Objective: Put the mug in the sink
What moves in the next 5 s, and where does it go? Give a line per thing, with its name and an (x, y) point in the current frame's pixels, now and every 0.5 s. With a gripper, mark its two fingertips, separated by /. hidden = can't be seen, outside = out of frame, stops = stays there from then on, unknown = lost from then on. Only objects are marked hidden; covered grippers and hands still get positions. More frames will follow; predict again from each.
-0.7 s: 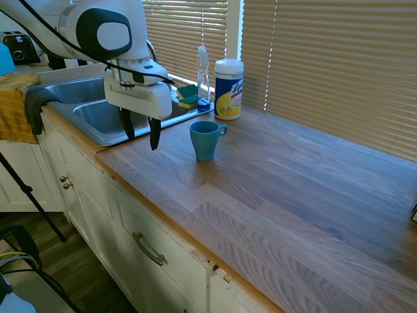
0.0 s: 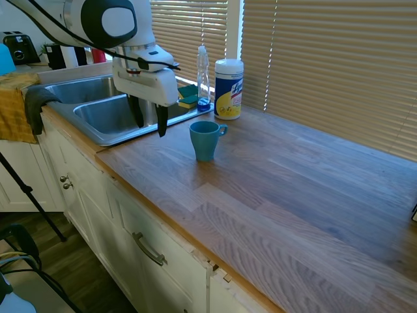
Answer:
teal mug: (206, 140) (206, 140) (206, 140) (206, 139) (204, 138) (202, 137) (199, 135) (177, 111) (154, 94) (142, 97) hidden
gripper: (166, 134)/(146, 126) (190, 118)/(172, 110) (203, 128)/(187, 118) (205, 142)/(191, 131) (204, 142)/(192, 133) (200, 140)/(194, 136) (196, 135)/(195, 134) (174, 111)/(174, 111) (146, 95)/(146, 95) (133, 93)/(133, 93) (141, 114)/(141, 114)

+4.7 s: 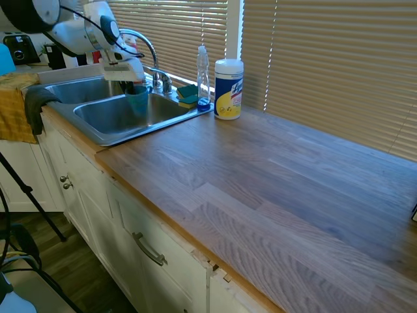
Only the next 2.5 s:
gripper: (133, 101)/(133, 101) (147, 121)/(147, 121) (154, 140)/(154, 140) (152, 143)/(152, 143) (156, 137)/(153, 137) (158, 123)/(150, 121)

